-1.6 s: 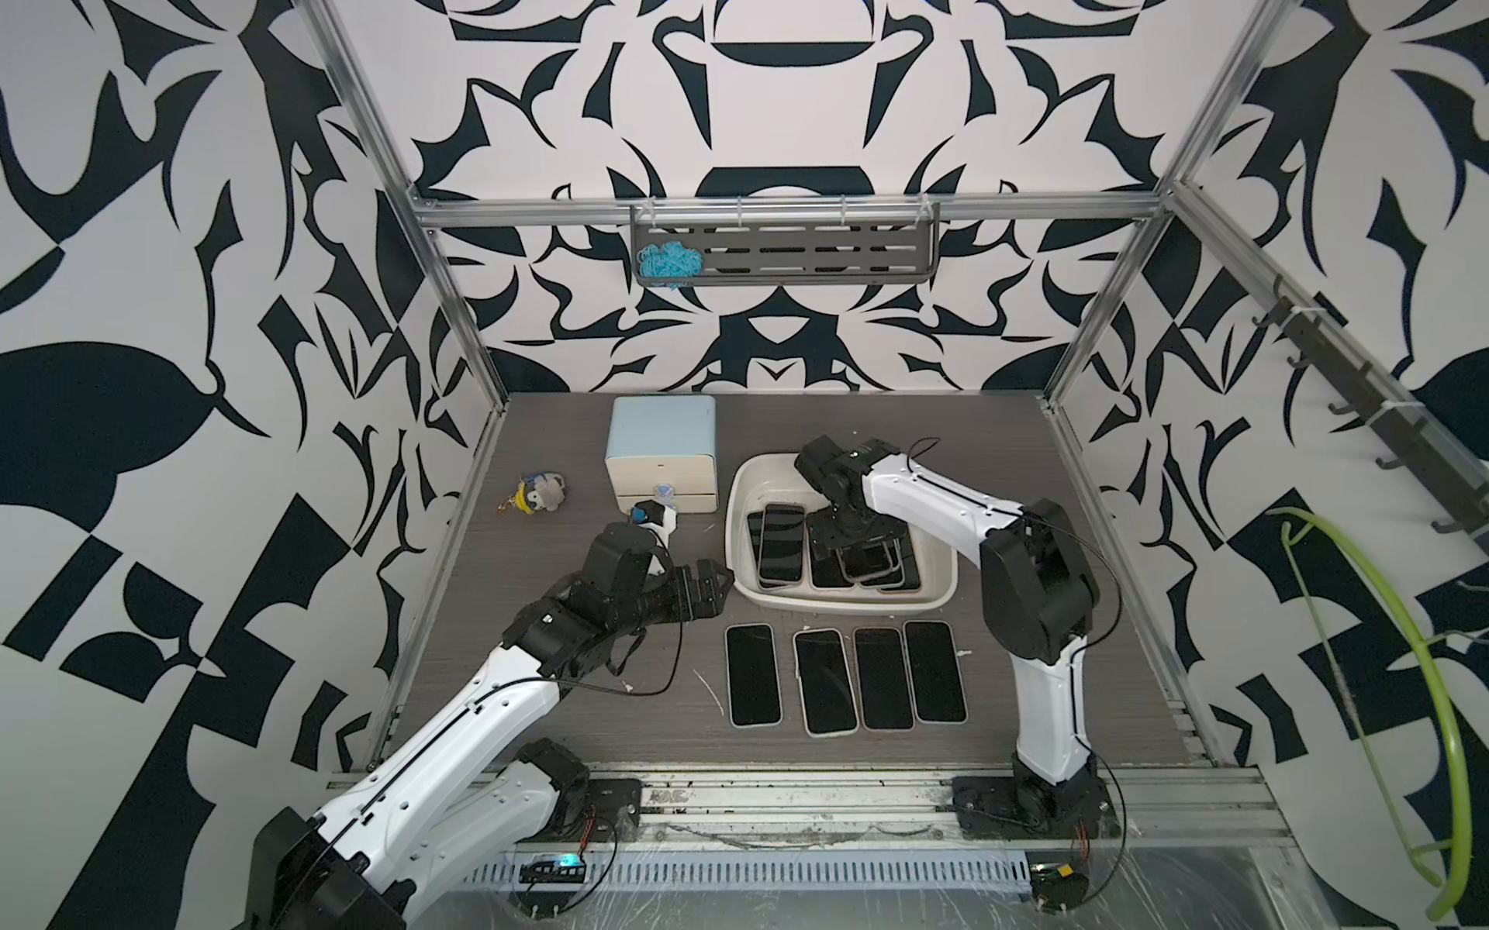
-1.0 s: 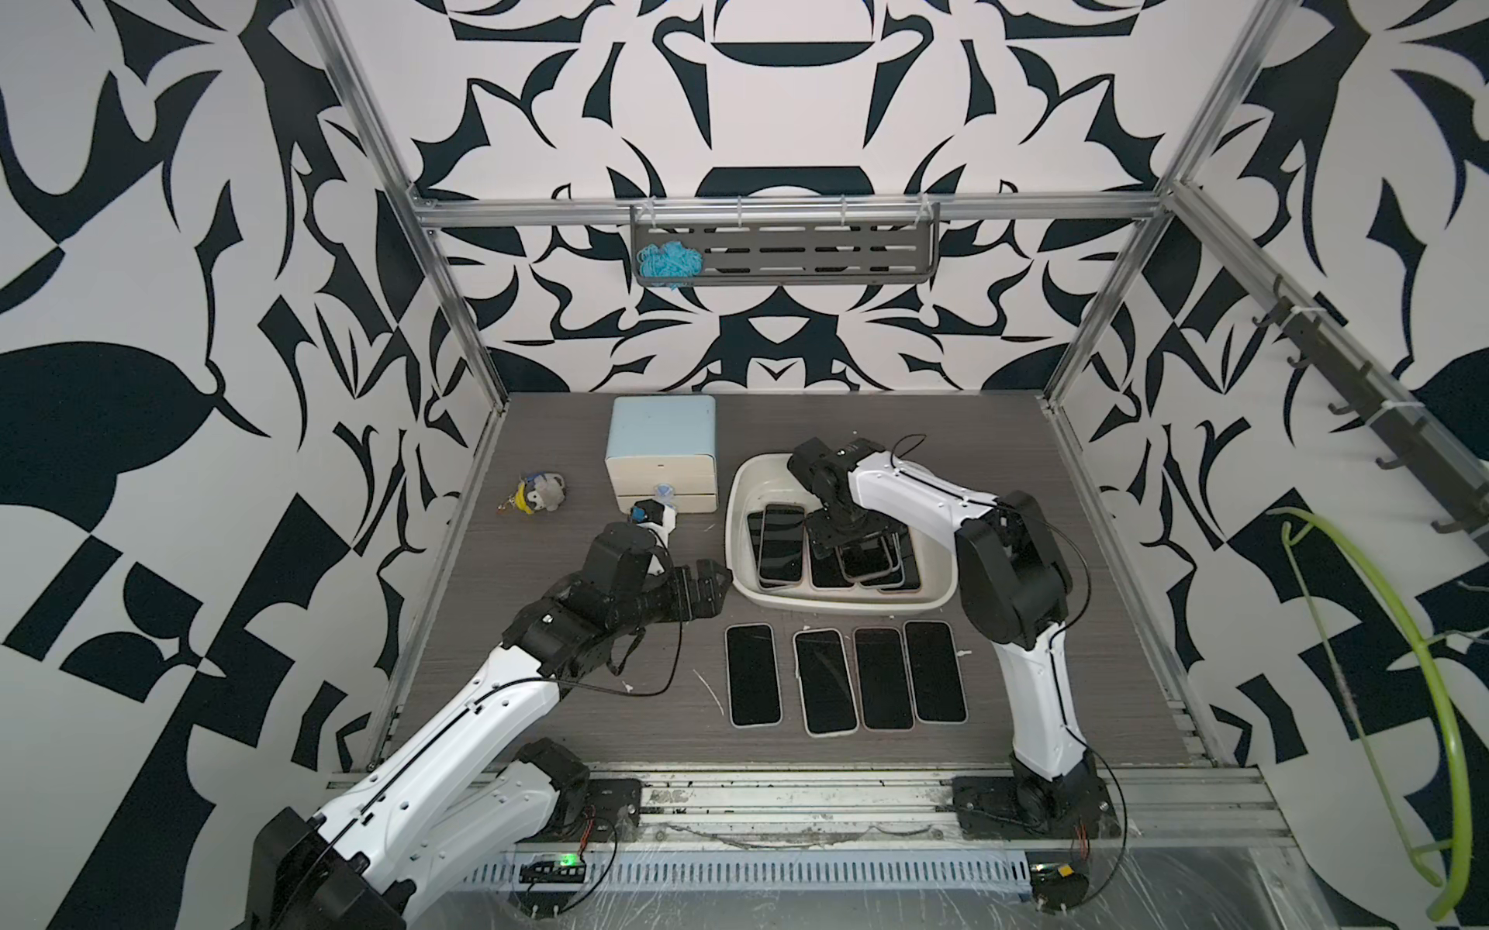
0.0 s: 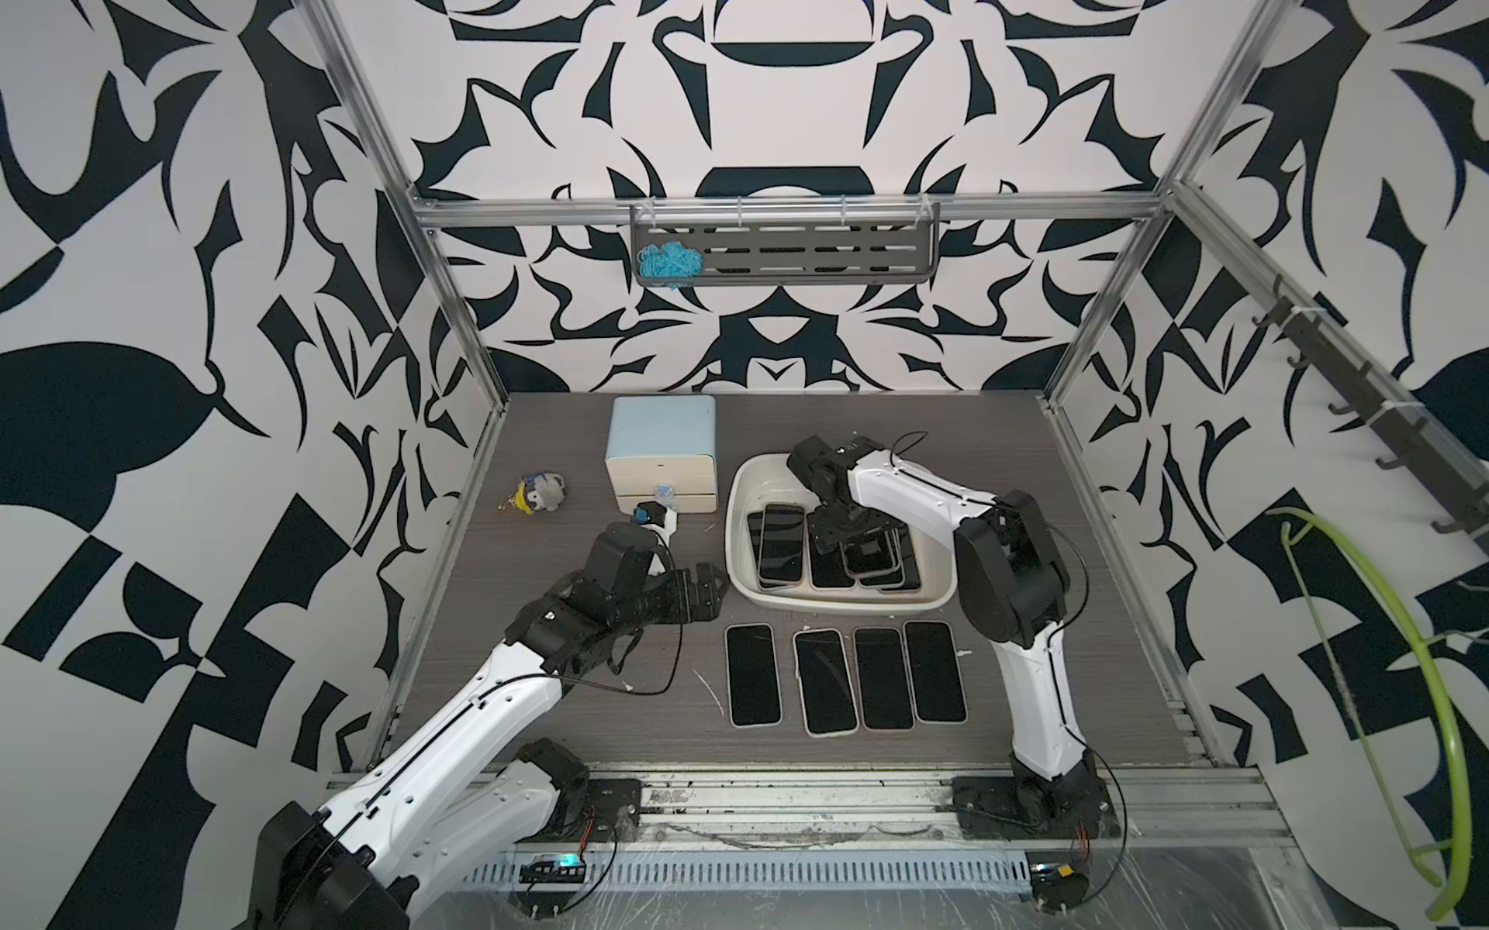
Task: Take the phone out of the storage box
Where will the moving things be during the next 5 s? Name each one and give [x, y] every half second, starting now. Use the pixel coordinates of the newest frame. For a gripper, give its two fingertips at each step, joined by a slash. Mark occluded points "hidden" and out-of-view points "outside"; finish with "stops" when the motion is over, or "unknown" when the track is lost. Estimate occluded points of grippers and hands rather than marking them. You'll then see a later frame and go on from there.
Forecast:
black phone with glossy screen: [866, 537] [867, 536] [867, 535] [867, 532] [866, 529] [883, 506] [969, 545] [1004, 587] stops
left gripper: [731, 577]/[726, 593] [732, 575]/[727, 591] [733, 573]/[728, 589] [735, 568]/[731, 584] [739, 562]/[734, 577] [748, 547]/[743, 564] [758, 538]/[754, 558] [755, 539]/[752, 559] [750, 545]/[744, 563] [749, 552]/[742, 568] [743, 559]/[737, 575]
right gripper: [831, 539]/[886, 528] [834, 538]/[888, 528] [837, 537]/[890, 528] [838, 534]/[890, 525] [838, 529]/[889, 520] [856, 503]/[909, 497] [941, 539]/[996, 539] [978, 574]/[1032, 578] [959, 533]/[988, 548] [924, 493]/[938, 516] [876, 513]/[918, 521]

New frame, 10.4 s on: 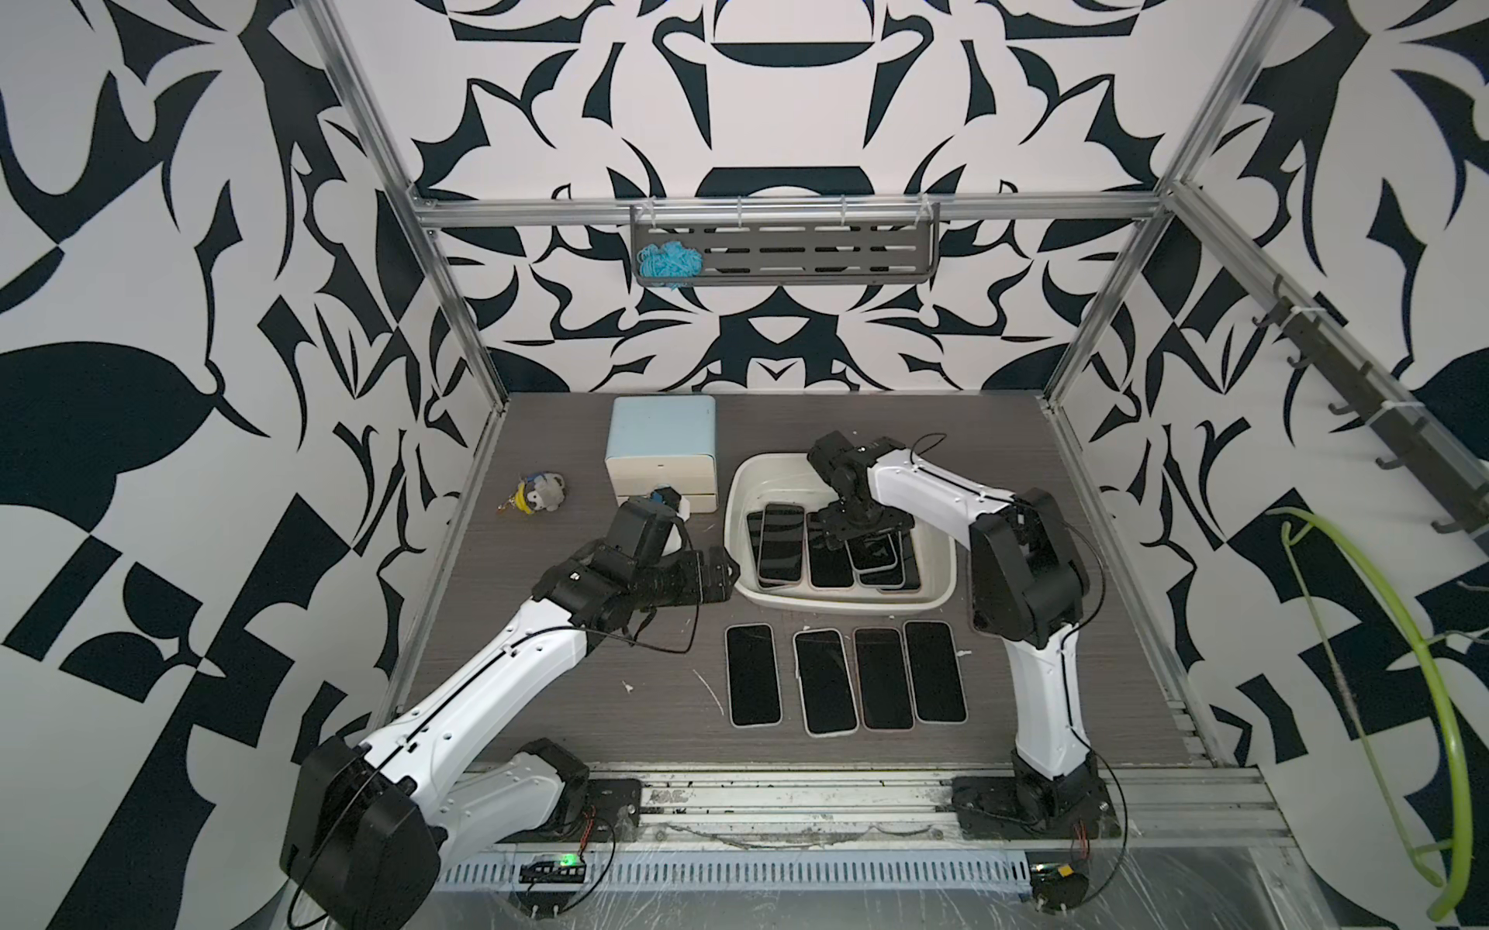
black phone with light rim: [868, 532] [868, 532] [861, 530] [871, 524] [881, 518] [891, 511] [975, 486] [1000, 509] [1040, 555] [1068, 616] [1053, 611]
left gripper: [740, 560]/[735, 577] [738, 560]/[733, 577] [740, 558]/[735, 574] [743, 556]/[738, 572] [746, 553]/[741, 570] [749, 551]/[744, 567] [758, 537]/[756, 558] [763, 537]/[761, 558] [763, 543]/[760, 564] [758, 553]/[754, 572] [735, 564]/[729, 581]
right gripper: [833, 532]/[891, 523] [838, 528]/[896, 521] [831, 525]/[886, 516] [843, 517]/[897, 510] [855, 508]/[908, 504] [868, 500]/[919, 498] [952, 467]/[1003, 477] [972, 491]/[1028, 498] [1013, 532]/[1068, 544] [1038, 591]/[1096, 602] [1025, 585]/[1083, 594]

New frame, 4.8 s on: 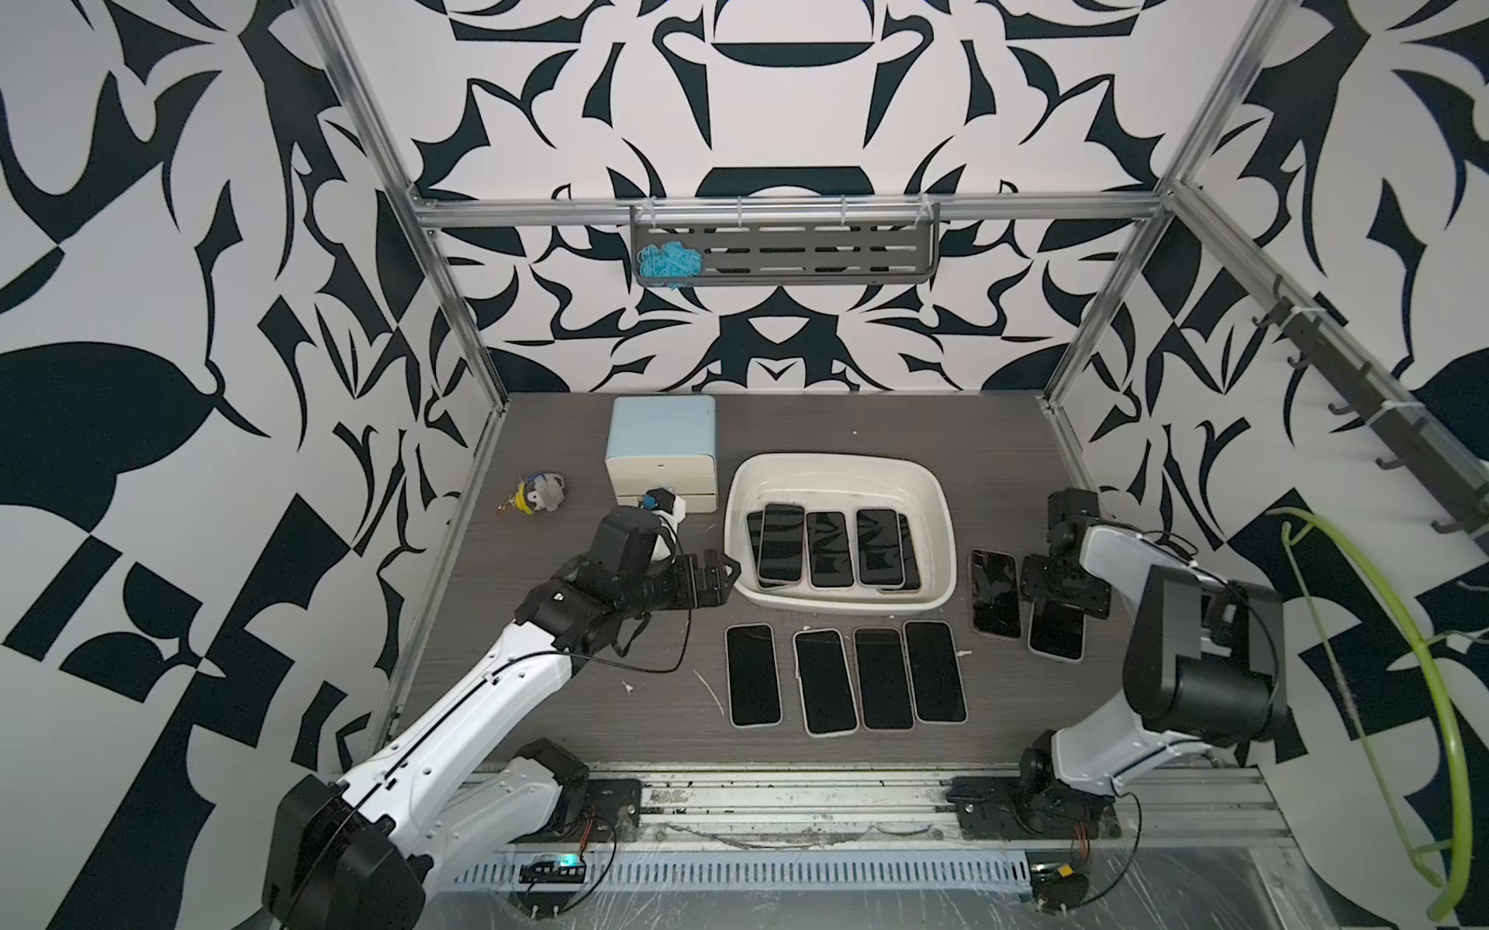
black phone with thin silver edge: [879, 546] [879, 546] [879, 546] [879, 546] [879, 546] [879, 546] [879, 546] [879, 546] [836, 560] [762, 582] [689, 605]
left gripper: [742, 563]/[735, 579] [726, 566]/[720, 584] [720, 562]/[713, 582] [721, 553]/[712, 576] [712, 561]/[704, 585] [700, 575]/[693, 598] [692, 587]/[685, 610] [695, 585]/[688, 608] [688, 579]/[682, 604] [670, 575]/[667, 602] [653, 570]/[652, 600]
right gripper: [1031, 591]/[1089, 600] [1016, 576]/[1074, 585] [966, 550]/[1017, 558] [892, 518]/[931, 523] [862, 530]/[913, 529] [846, 548]/[910, 542] [847, 546]/[907, 542] [849, 545]/[906, 540] [805, 557]/[862, 551] [732, 579]/[789, 571] [659, 600]/[717, 591]

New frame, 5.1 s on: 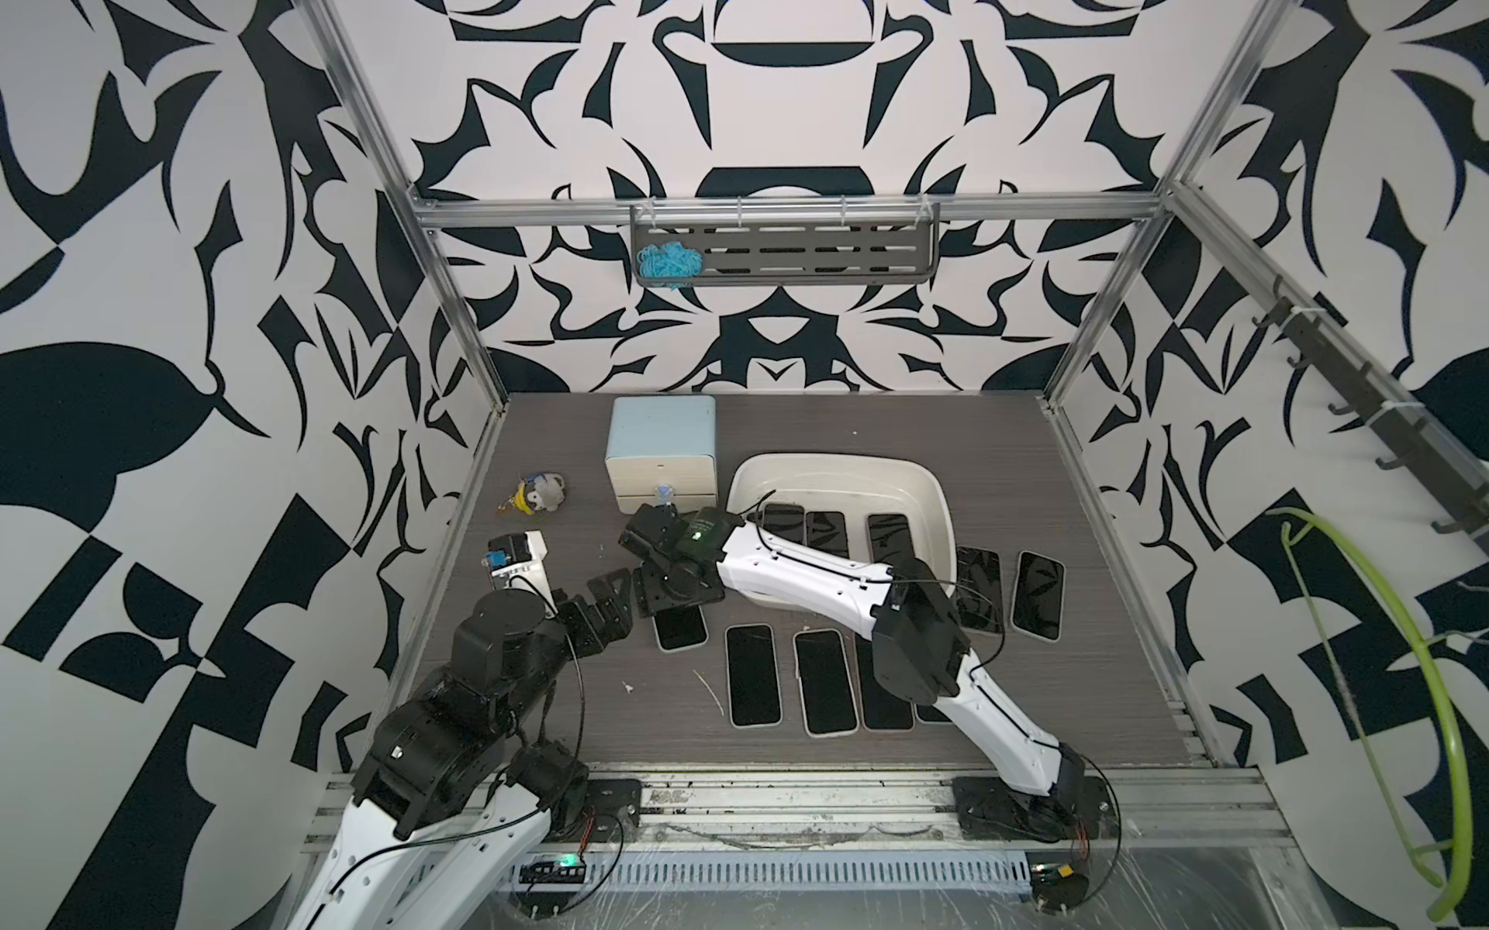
black phone with thin silver edge: [675, 609] [681, 632] stops
black phone: [893, 551] [893, 551] [893, 551] [893, 551] [892, 551] [886, 551] [882, 551] [884, 549] [900, 488] [959, 490] [984, 497]
left gripper: [649, 570]/[649, 600] [649, 576]/[649, 606] [664, 558]/[663, 584] [704, 539]/[698, 562] [717, 539]/[710, 560] [719, 537]/[712, 558] [714, 535]/[710, 556] [712, 532]/[707, 553] [726, 516]/[721, 537] [735, 506]/[730, 525] [740, 500]/[735, 518]
right gripper: [644, 604]/[703, 595] [651, 621]/[709, 613] [698, 569]/[750, 569] [828, 513]/[887, 516] [856, 538]/[925, 534] [854, 544]/[919, 539] [852, 542]/[912, 537] [856, 537]/[910, 532] [877, 479]/[928, 477] [935, 476]/[985, 482] [961, 483]/[1010, 493]

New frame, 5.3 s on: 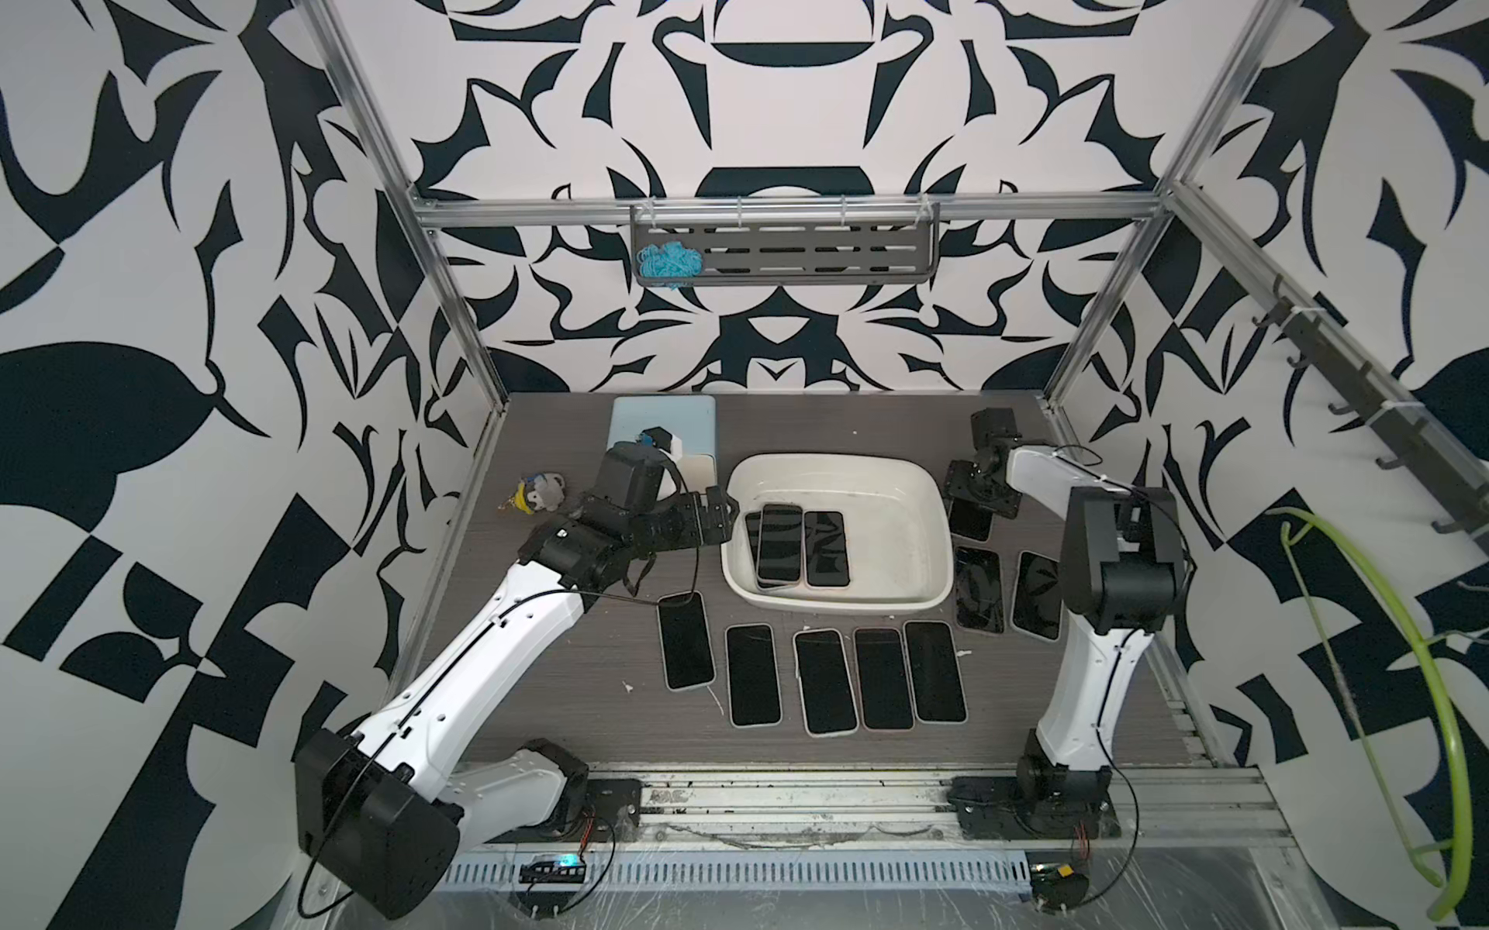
white storage box: [838, 532] [838, 532] [824, 528] [822, 541] [822, 537] [823, 522] [825, 507] stops
dark phone with grey rim: [779, 542] [779, 542] [772, 539] [763, 546] [760, 542] [762, 530] [765, 518] [770, 507] stops
black phone: [826, 549] [826, 549] [819, 544] [806, 559] [801, 557] [803, 543] [807, 529] [814, 516] stops
left gripper: [740, 500]/[735, 518] [733, 514]/[728, 532] [731, 525]/[726, 544] [722, 532]/[716, 554] [715, 539]/[708, 561] [708, 546]/[703, 567] [707, 546]/[702, 567] [746, 516]/[741, 540] [829, 485]/[821, 509] [829, 490]/[815, 513] [814, 488]/[800, 511]
right gripper: [947, 495]/[996, 505] [942, 498]/[993, 507] [940, 491]/[996, 498] [915, 484]/[958, 489] [907, 487]/[942, 491] [910, 495]/[941, 500] [907, 498]/[936, 502] [894, 477]/[919, 487] [916, 474]/[913, 501] [921, 486]/[914, 511] [919, 486]/[912, 511]

